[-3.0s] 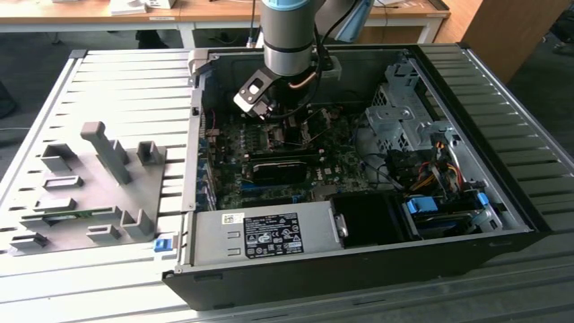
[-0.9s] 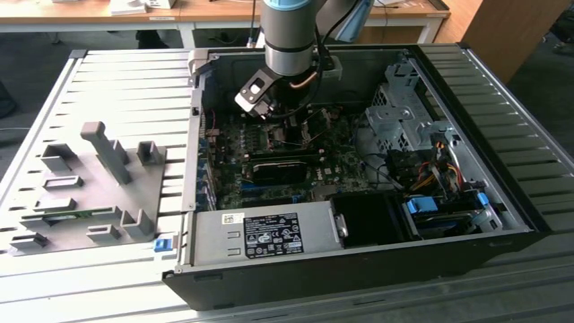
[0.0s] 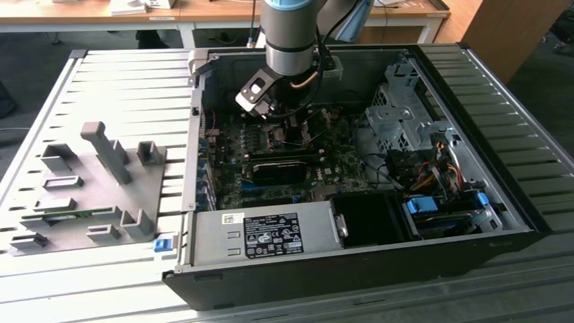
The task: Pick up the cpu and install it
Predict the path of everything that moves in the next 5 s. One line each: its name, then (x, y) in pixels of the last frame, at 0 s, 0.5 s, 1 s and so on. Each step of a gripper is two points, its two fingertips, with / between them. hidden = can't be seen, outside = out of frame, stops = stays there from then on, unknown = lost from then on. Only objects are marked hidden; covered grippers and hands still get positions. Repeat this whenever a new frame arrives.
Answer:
gripper: (292, 150)/(288, 135) (293, 150)/(289, 134) (293, 150)/(289, 134) (293, 151)/(289, 133) (293, 147)/(289, 132) (292, 143)/(290, 135) (291, 139)/(291, 138) (291, 138)/(291, 137) stops

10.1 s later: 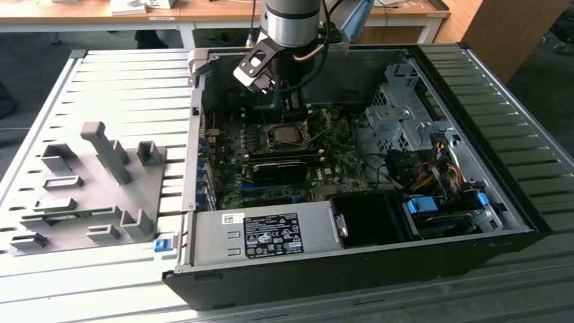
gripper: (291, 126)/(291, 126) (291, 125)/(291, 125) (291, 124)/(291, 124) (291, 123)/(291, 123) (291, 121)/(290, 121) (291, 121)/(290, 120) (291, 120)/(291, 120) (291, 120)/(291, 120) (291, 119)/(291, 119) (291, 117)/(291, 117) (291, 114)/(291, 114)

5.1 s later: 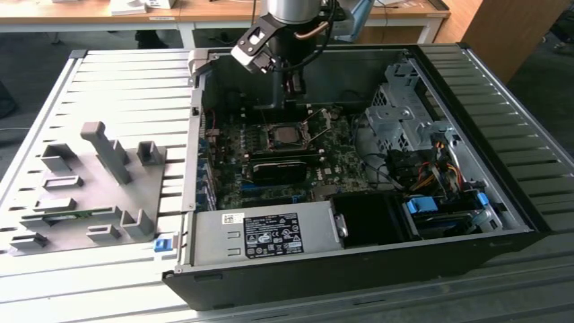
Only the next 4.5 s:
gripper: (291, 113)/(291, 113) (291, 110)/(291, 110) (291, 110)/(291, 110) (292, 112)/(292, 112) (294, 112)/(294, 112) (296, 112)/(296, 111) (298, 111)/(298, 111) (300, 111)/(300, 111) (303, 111)/(303, 111) (307, 111)/(307, 110)

